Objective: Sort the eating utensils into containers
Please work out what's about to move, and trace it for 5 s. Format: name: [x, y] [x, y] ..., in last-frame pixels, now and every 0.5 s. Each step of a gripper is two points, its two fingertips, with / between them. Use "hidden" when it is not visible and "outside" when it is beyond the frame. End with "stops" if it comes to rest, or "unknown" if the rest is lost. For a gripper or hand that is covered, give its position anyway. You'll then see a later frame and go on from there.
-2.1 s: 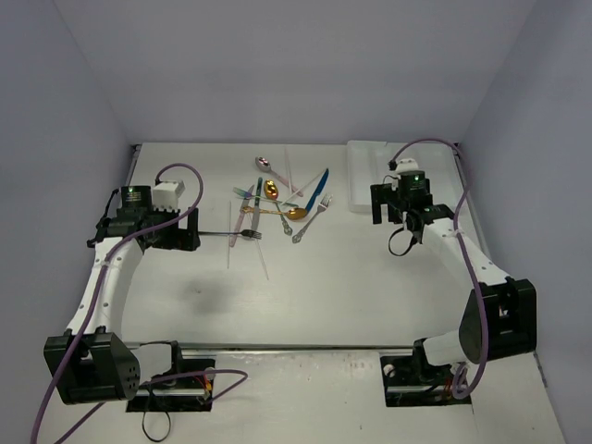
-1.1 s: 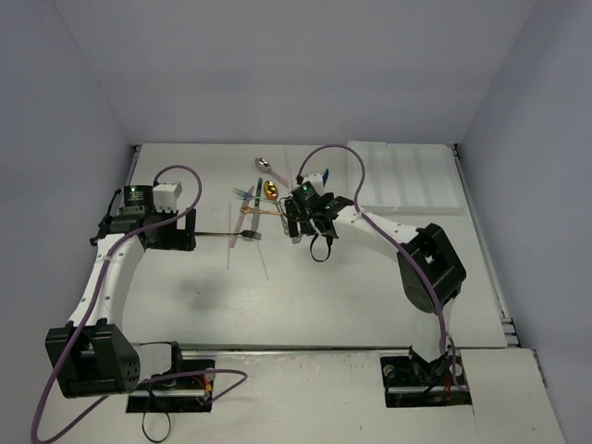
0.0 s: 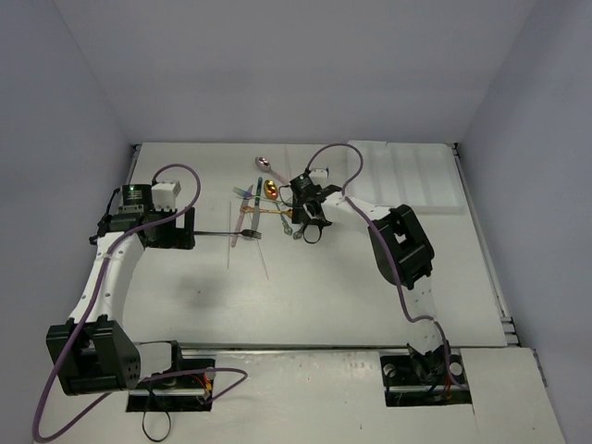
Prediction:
ornate silver fork: [313, 216] [315, 216] [314, 226] [328, 200] [391, 177] [448, 173] [438, 174] [435, 180] stops
robot's left gripper: [158, 241]/[193, 243] [160, 242]/[194, 243] [160, 242]/[194, 244] [159, 241]/[194, 243] [161, 235]/[195, 238] [162, 231]/[195, 235] [163, 231]/[197, 236] [173, 228]/[203, 236] [216, 225]/[226, 244] [230, 229]/[231, 242] [232, 232]/[231, 241]
robot's right gripper: [302, 221]/[321, 222] [312, 217]/[321, 218] [312, 224]/[314, 224] [315, 199]/[317, 199] [423, 168]/[425, 168] [444, 175]/[447, 174] [436, 174]/[438, 173] [423, 176]/[446, 173] [403, 168]/[432, 166] [396, 182]/[422, 182] [396, 184]/[422, 184]

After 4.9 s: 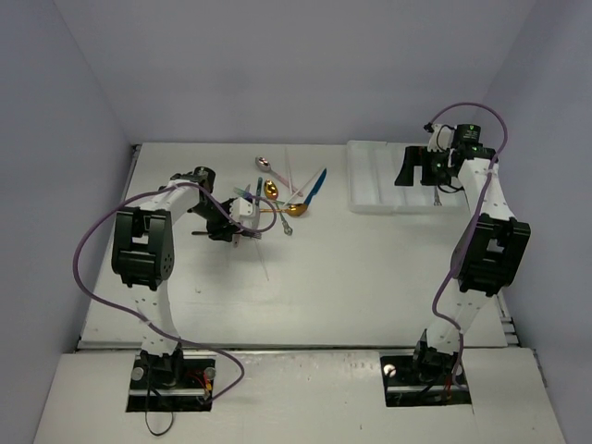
black fork: [228, 234] [227, 233] [227, 211] [230, 188] [226, 187] [229, 189] [233, 187] [256, 183] [403, 146] [432, 158] [435, 171]
robot's left gripper: [232, 229]/[231, 241] [234, 235]/[234, 238] [231, 217]/[232, 219] [232, 181]/[234, 181] [224, 178]/[226, 177] [227, 182]/[229, 181] [231, 180]/[232, 179] [220, 189]/[246, 176] [205, 182]/[236, 176] [202, 181]/[233, 178] [202, 185]/[234, 182]
robot's right gripper: [396, 183]/[422, 183] [395, 185]/[420, 185] [388, 172]/[413, 172] [352, 145]/[377, 139] [257, 204]/[274, 195] [236, 213]/[251, 205] [234, 215]/[241, 211] [243, 215]/[244, 214] [394, 169]/[396, 169] [435, 177]/[438, 176] [436, 192]/[438, 191]

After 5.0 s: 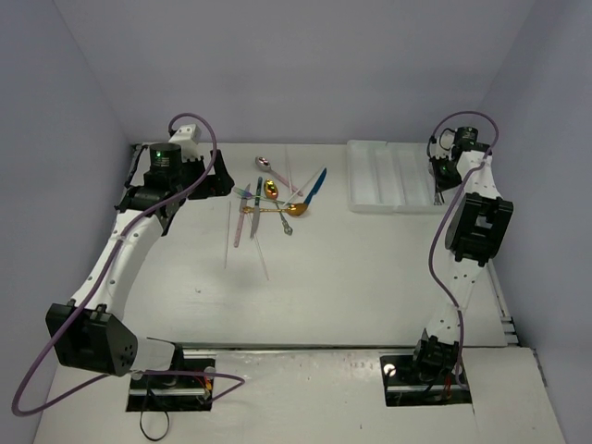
ornate silver fork: [435, 180] [435, 180] [435, 180] [435, 180] [435, 180] [435, 180] [437, 180] [445, 180] stops
robot's left gripper: [202, 185]/[234, 182] [203, 187]/[235, 184] [205, 189]/[236, 185] [205, 188]/[236, 185] [205, 188]/[236, 185] [204, 188]/[235, 185] [204, 188]/[235, 185] [204, 188]/[235, 185] [204, 188]/[235, 186] [213, 190]/[239, 190] [247, 181]/[257, 192]
robot's right gripper: [436, 192]/[438, 191] [435, 191]/[441, 190] [437, 178]/[444, 177] [431, 179]/[440, 176] [431, 179]/[439, 176] [431, 181]/[437, 179] [431, 179]/[433, 178] [438, 179]/[441, 179] [436, 180]/[450, 179] [437, 152]/[462, 152] [403, 187]/[426, 187]

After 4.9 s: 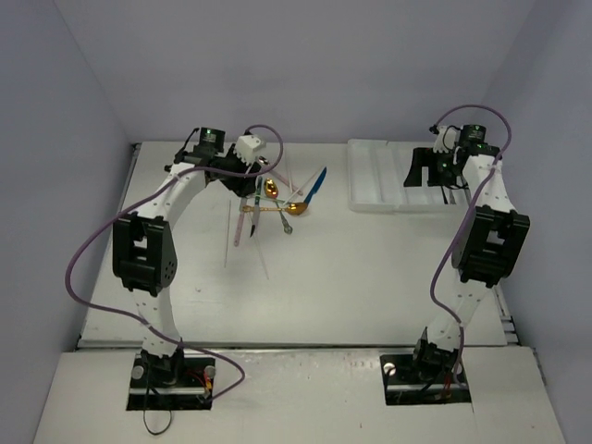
iridescent fork: [265, 199] [265, 199] [265, 199] [265, 201] [264, 209] [263, 211] [269, 228] [271, 235] [274, 243] [277, 249] [287, 237]
ornate gold spoon: [275, 210] [275, 210] [275, 210] [275, 208] [275, 210] [277, 220] stops
robot's left gripper: [245, 182]/[256, 192] [260, 194]/[262, 207] [266, 197]/[266, 209] [267, 201]/[267, 208] [266, 212]/[265, 215] [265, 213]/[265, 215] [273, 235]/[272, 237] [272, 242]/[271, 245] [271, 246]/[270, 248] [272, 247]/[271, 249] [276, 230]/[262, 260]
robot's right gripper: [406, 185]/[428, 185] [399, 190]/[420, 190] [399, 190]/[419, 189] [398, 189]/[419, 189] [398, 187]/[418, 186] [391, 185]/[411, 183] [335, 203]/[347, 200] [308, 237]/[315, 235] [294, 262]/[300, 255] [290, 266]/[293, 263] [292, 263]/[293, 262]

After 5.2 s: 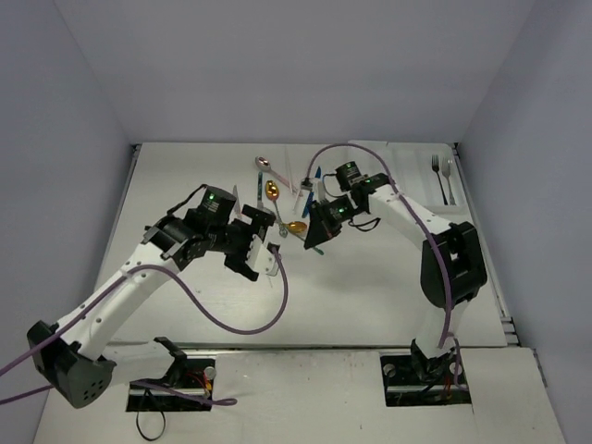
iridescent fork: [291, 232] [408, 159] [436, 174] [435, 179] stops
robot's left gripper: [269, 222]/[258, 257] [246, 206]/[267, 234] [237, 205]/[265, 218] [238, 206]/[266, 218] [239, 207]/[267, 218] [235, 208]/[263, 219] [267, 211]/[272, 223] [277, 221]/[276, 230] stops
robot's right gripper: [305, 247]/[306, 246] [409, 180]/[411, 180] [435, 191]/[438, 191] [437, 196]/[439, 196] [437, 193]/[440, 193] [431, 184]/[447, 185] [404, 184]/[432, 182] [389, 196]/[417, 194] [388, 194]/[416, 192] [388, 192]/[415, 190] [387, 186]/[414, 184]

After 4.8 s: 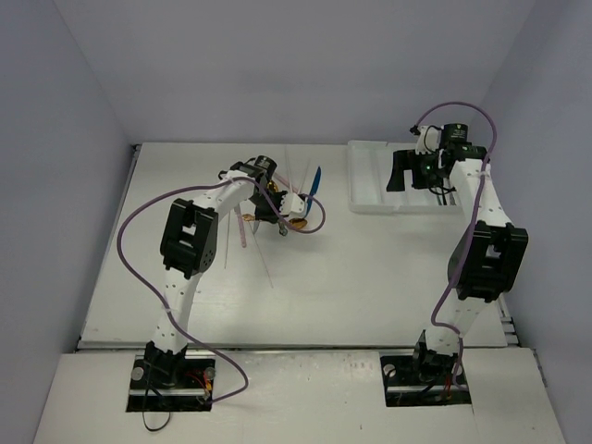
ornate gold spoon: [276, 220] [282, 213] [283, 198] [274, 186] [267, 183] [268, 183] [271, 184] [305, 178] [409, 158] [412, 171] [411, 179]
robot's left gripper: [275, 222]/[275, 224] [282, 213]/[283, 215] [284, 202]/[285, 204] [269, 190]/[271, 190] [263, 183]/[265, 183] [267, 181]/[269, 181] [264, 177]/[266, 177] [250, 184]/[273, 175] [232, 183]/[260, 184] [224, 183]/[256, 190] [223, 190]/[255, 196]
robot's right gripper: [387, 189]/[414, 186] [388, 178]/[415, 175] [378, 173]/[400, 173] [331, 172]/[351, 172] [278, 196]/[296, 192] [262, 204]/[274, 201] [268, 201]/[270, 201] [291, 195]/[292, 194] [410, 180]/[412, 181] [415, 200]/[417, 200] [416, 191]/[418, 191]

